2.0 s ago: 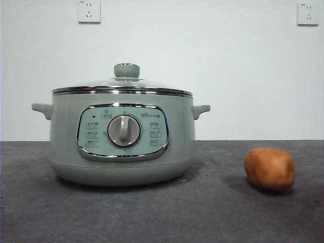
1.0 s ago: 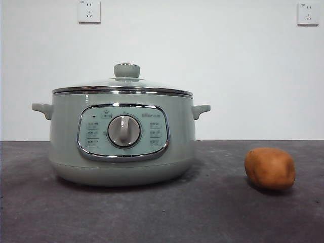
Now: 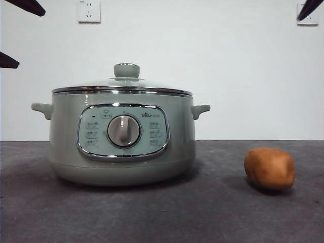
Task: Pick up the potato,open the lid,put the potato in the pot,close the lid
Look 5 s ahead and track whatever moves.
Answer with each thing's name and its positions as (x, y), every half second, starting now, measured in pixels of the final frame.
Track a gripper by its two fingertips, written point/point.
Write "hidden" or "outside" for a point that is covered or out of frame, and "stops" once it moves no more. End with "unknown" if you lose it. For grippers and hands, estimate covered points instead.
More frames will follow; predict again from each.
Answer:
orange-brown potato: (270, 169) (270, 169) (270, 169) (273, 157) (285, 108) (300, 41) (305, 31) (287, 19) (213, 22) (131, 95) hidden
glass pot lid with knob: (123, 85) (123, 85) (123, 85) (123, 85) (123, 85) (123, 85) (123, 85) (115, 68) (71, 59) (25, 63) (33, 63)
left gripper: (18, 65)/(44, 13) (20, 64)/(46, 12) (26, 68)/(53, 14) (45, 77)/(77, 33) (98, 52)/(131, 28) (112, 72)/(148, 64) (116, 74)/(140, 74) (108, 53)/(131, 53) (66, 42)/(88, 43) (18, 48)/(41, 50) (27, 48)/(49, 48)
right gripper: (299, 20)/(323, 48) (256, 107)/(315, 128) (241, 152)/(299, 164) (242, 160)/(299, 164) (263, 113)/(309, 107) (284, 45)/(322, 41) (290, 35)/(323, 31) (267, 18)/(309, 20) (193, 21)/(233, 26) (112, 94)/(147, 94) (106, 133)/(147, 138)

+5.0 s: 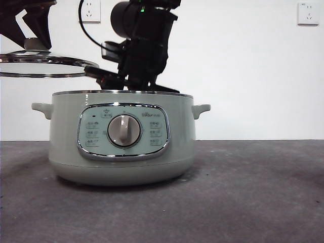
glass pot lid with knob: (33, 63) (43, 63) (81, 60) (107, 63) (121, 76) (124, 84) stops
left gripper: (27, 48)/(49, 48) (36, 48)/(59, 48) (74, 43)/(97, 44) (100, 46)/(124, 46) (113, 62)/(137, 62) (117, 74)/(140, 75) (114, 77)/(142, 75) (105, 62)/(142, 55) outside outside outside
right gripper: (106, 135)/(147, 139) (111, 89)/(158, 97) (139, 12)/(187, 20) (224, 0)/(259, 5) outside outside outside outside outside outside outside

